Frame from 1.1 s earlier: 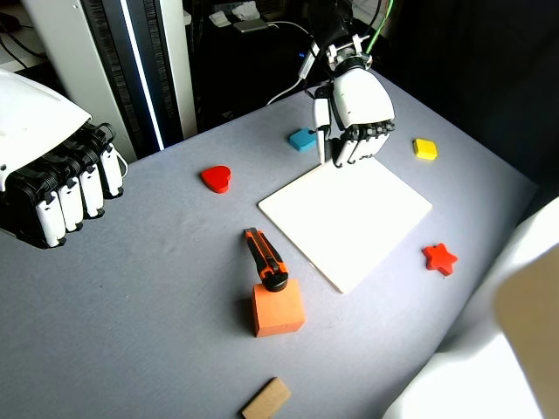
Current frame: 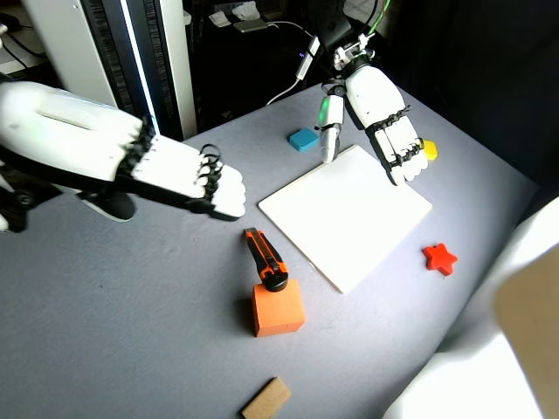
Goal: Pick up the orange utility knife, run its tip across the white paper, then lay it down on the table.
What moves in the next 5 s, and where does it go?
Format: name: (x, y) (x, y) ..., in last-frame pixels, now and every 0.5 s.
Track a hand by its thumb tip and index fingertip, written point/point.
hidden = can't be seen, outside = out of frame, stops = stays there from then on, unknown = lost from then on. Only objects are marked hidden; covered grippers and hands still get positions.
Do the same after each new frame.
orange and black utility knife: (266, 260) (266, 260) (266, 260) (266, 260) (266, 260) (266, 260) hidden hidden hidden (269, 245) (313, 211)
orange cube: (278, 308) (278, 308) (278, 308) (278, 308) (278, 308) (278, 308) (269, 310) (254, 312) (243, 314) stops
left robot hand: (128, 216)/(236, 217) (162, 223)/(270, 224) (203, 248)/(303, 253) (223, 260)/(312, 264) (234, 269)/(317, 273) (241, 276)/(320, 279) (246, 278)/(306, 281) (251, 280)/(282, 283) (259, 284)/(267, 286) (290, 284)/(296, 277) (355, 248)/(350, 232)
right robot hand: (328, 161)/(397, 183) (327, 161)/(395, 183) (322, 163)/(390, 188) (321, 164)/(388, 190) (319, 165)/(386, 191) (318, 166)/(384, 193) (321, 167)/(387, 193) (326, 168)/(391, 193) (339, 172)/(404, 195) (378, 183)/(443, 200) (390, 186)/(455, 198)

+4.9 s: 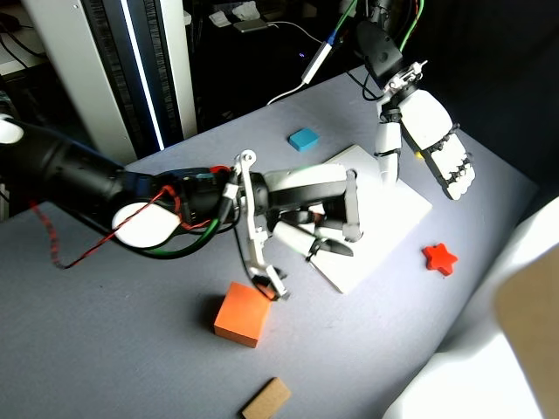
orange and black utility knife: (309, 215) (328, 198) (347, 182) (337, 181) (319, 184) (296, 183) (284, 178) (275, 185) (256, 208) (238, 232) (238, 239)
orange cube: (243, 314) (243, 314) (243, 314) (243, 314) (243, 314) (243, 314) (243, 314) (243, 314) (243, 314) (243, 314) (256, 316)
left robot hand: (351, 253)/(348, 237) (371, 227)/(362, 214) (392, 200)/(376, 192) (381, 194)/(365, 188) (362, 194)/(346, 188) (341, 193)/(324, 187) (330, 187)/(312, 182) (313, 199)/(298, 194) (273, 234)/(262, 230) (233, 268)/(226, 267) (218, 269)/(234, 287)
right robot hand: (389, 186)/(454, 198) (393, 187)/(458, 199) (397, 188)/(461, 201) (399, 188)/(462, 201) (399, 188)/(462, 202) (399, 188)/(461, 203) (401, 187)/(460, 203) (391, 186)/(447, 205) (362, 182)/(417, 207) (333, 179)/(387, 210) (319, 177)/(376, 210)

